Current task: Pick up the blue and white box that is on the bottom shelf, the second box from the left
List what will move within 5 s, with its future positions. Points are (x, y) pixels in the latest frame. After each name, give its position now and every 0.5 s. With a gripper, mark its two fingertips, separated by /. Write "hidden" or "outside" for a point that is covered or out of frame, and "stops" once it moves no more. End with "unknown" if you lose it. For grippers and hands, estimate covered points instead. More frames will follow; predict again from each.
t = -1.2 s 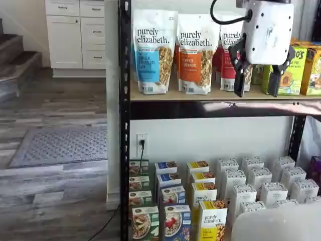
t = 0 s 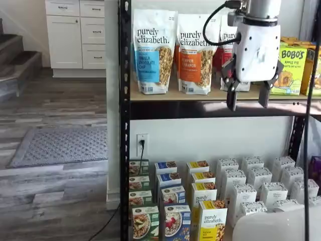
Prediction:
white gripper with black fingers: (232, 110)/(264, 107) (230, 122)/(261, 118) (227, 136)/(257, 132) (222, 151)/(251, 148) (215, 165)/(242, 163) (207, 178)/(234, 175) (199, 188)/(225, 186) (191, 196)/(217, 194) (184, 200)/(209, 198) (179, 204)/(203, 202) (179, 207)/(201, 206)

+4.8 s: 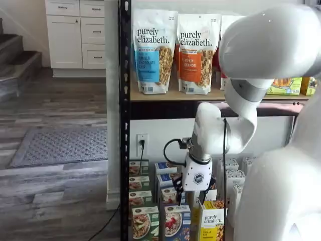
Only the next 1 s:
white gripper with black fingers: (179, 205)/(202, 204) (179, 210)/(201, 208) (178, 212)/(200, 210)

